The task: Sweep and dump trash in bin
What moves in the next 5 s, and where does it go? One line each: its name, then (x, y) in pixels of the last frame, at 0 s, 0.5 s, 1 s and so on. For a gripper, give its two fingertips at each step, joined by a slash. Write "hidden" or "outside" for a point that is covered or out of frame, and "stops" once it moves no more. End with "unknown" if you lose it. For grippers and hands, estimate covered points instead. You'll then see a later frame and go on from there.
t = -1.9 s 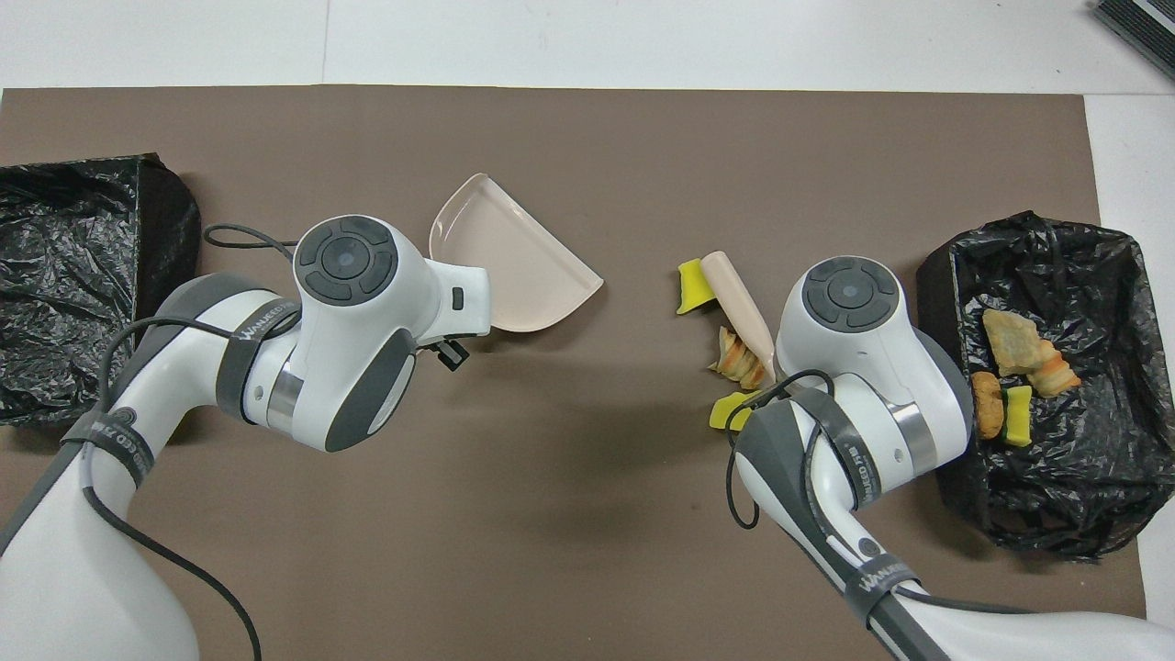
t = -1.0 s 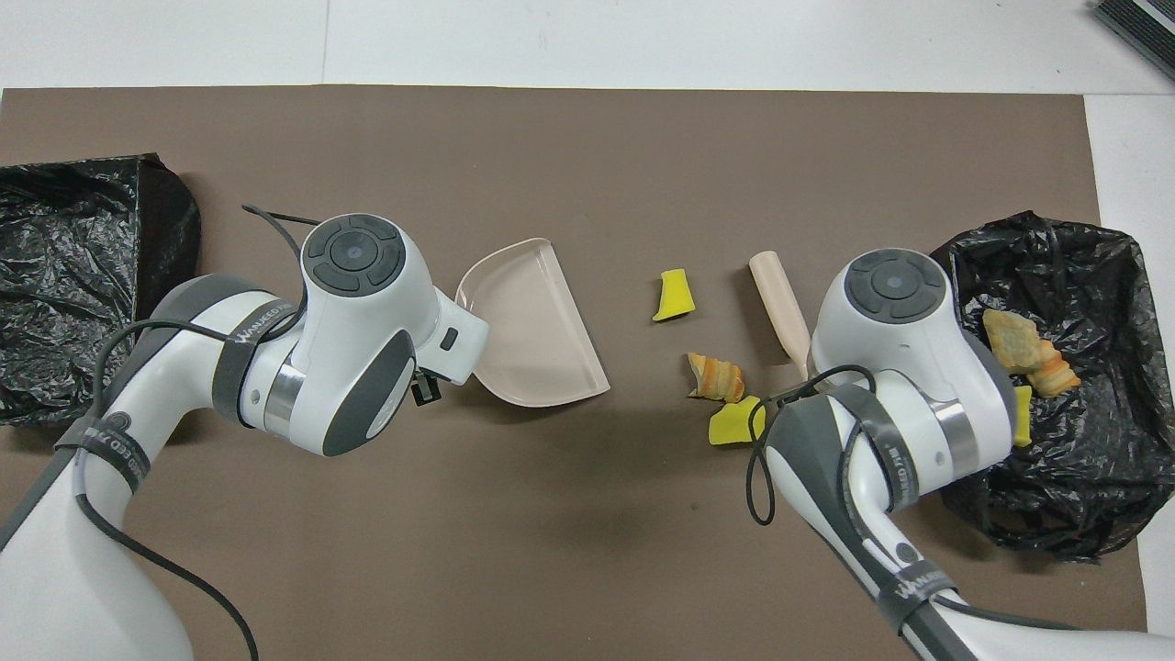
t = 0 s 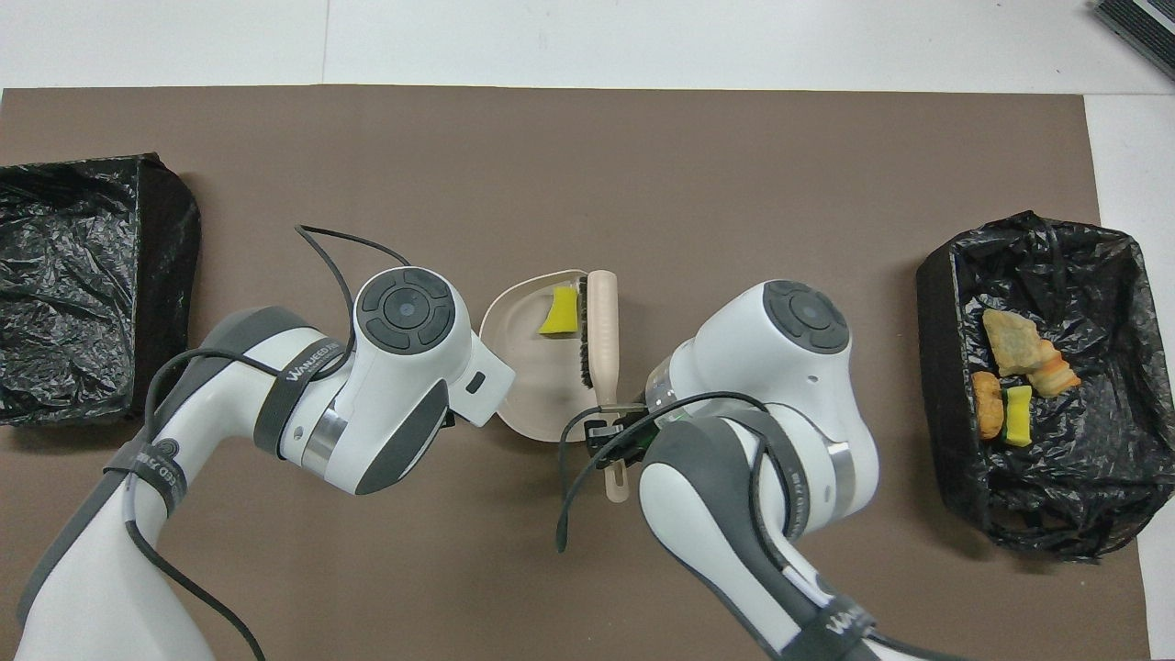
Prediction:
beige dustpan: (538, 362) (538, 362) (555, 405) (556, 407) (554, 404) (550, 401) (543, 391) (540, 388) (523, 392) (514, 396) (514, 397)
beige hand brush: (606, 375) (726, 364) (831, 466) (798, 467) (645, 446) (616, 430) (738, 395) (811, 391) (786, 423) (704, 445) (647, 454)
yellow sponge wedge: (562, 312) (562, 312) (581, 354) (580, 354) (567, 347) (546, 362) (543, 351) (539, 347) (526, 350) (515, 355) (514, 356)
yellow sponge chunk: hidden (732, 426) (732, 426) (710, 423) (609, 414) (571, 428) (628, 418) (632, 417) (627, 418) (624, 420) (586, 424)
striped croissant piece: hidden (683, 398) (683, 398) (669, 394) (601, 378) (545, 396) (541, 390) (535, 386) (521, 390) (510, 394) (509, 395)
robot's left gripper: (439, 388)/(435, 365) (441, 393)/(439, 370) (455, 425)/(453, 402) (455, 425)/(452, 402) (455, 426)/(452, 403) (456, 419)/(453, 396) (443, 403)/(443, 380) (431, 394)/(432, 371) (417, 396)/(419, 373) (410, 403)/(411, 380) (410, 403)/(411, 380)
robot's right gripper: (623, 459)/(604, 459) (790, 477)/(768, 478) (856, 557)/(834, 556) (766, 534)/(746, 533) (629, 530)/(611, 528) (624, 501)/(605, 500) (783, 486)/(760, 490) (886, 483)/(863, 489) (816, 507)/(796, 512) (704, 531)/(684, 532) (611, 542)/(592, 541)

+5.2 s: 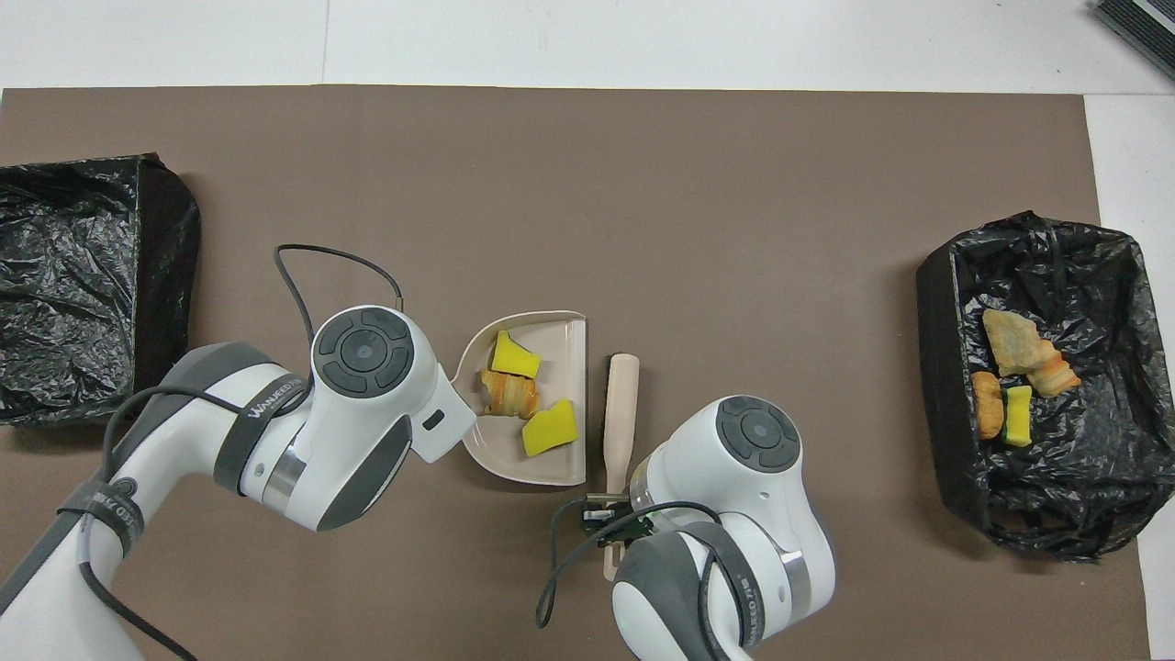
beige dustpan: (514, 397) (490, 373) (466, 348) (338, 311) (196, 292) (60, 308) (5, 300) hidden hidden hidden (100, 239)
beige hand brush: (617, 457) (628, 496) (638, 534) (604, 539) (577, 542) stops
yellow sponge wedge: (514, 356) (492, 331) (469, 306) (343, 267) (205, 248) (71, 265) (2, 272) (62, 198) (62, 198) (61, 198) hidden
yellow sponge chunk: (549, 428) (516, 412) (483, 396) (357, 362) (215, 345) (73, 361) (2, 346) (16, 344) (23, 354) (15, 343) (15, 343)
striped croissant piece: (509, 395) (484, 370) (459, 345) (333, 309) (193, 291) (83, 305) hidden (68, 241) (76, 240) (85, 239) hidden
robot's left gripper: (416, 400)/(417, 377) (410, 388)/(411, 365) (359, 359)/(360, 336) (222, 316)/(222, 290) (40, 296)/(41, 269) outside outside outside outside outside outside
robot's right gripper: (594, 545)/(575, 543) (658, 581)/(637, 582) (661, 632)/(640, 634) (622, 624)/(601, 625) (587, 631)/(567, 633) (588, 630)/(567, 632) (624, 575)/(552, 582) (734, 419)/(653, 422) (926, 325)/(833, 332) (1096, 330)/(988, 333) (1147, 341)/(1039, 336)

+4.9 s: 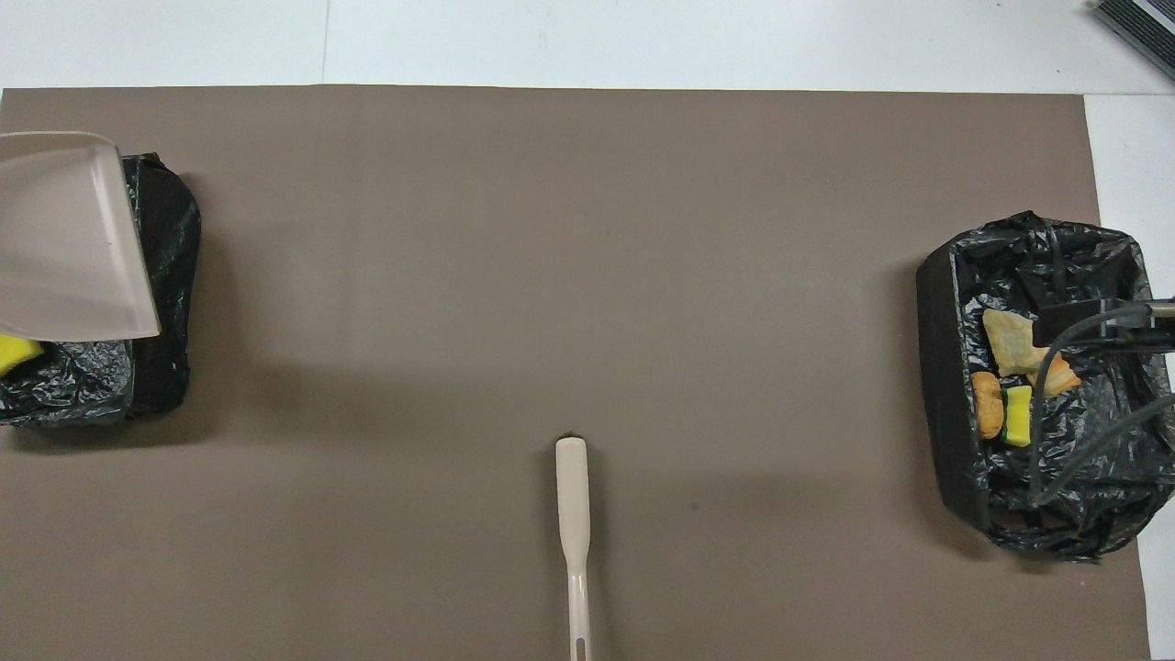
beige dustpan: (51, 241) (215, 234) (380, 228) (494, 217) (539, 238) (558, 248) stops
robot's left gripper: outside (93, 310)/(73, 286) (326, 325)/(301, 312) (492, 308)/(469, 305) (561, 337)/(539, 335) (524, 316)/(458, 317) (413, 269)/(337, 280) (271, 267)/(190, 272) (207, 278)/(115, 275) (146, 298)/(45, 293) (145, 297)/(43, 292)
robot's right gripper: (1150, 339)/(1042, 333) (1157, 352)/(1050, 343) (1147, 351)/(1040, 344) outside/(1088, 353) (1164, 362)/(1057, 353) (1161, 362)/(1054, 353) (1124, 354)/(1024, 346) (1131, 345)/(1029, 338) stops

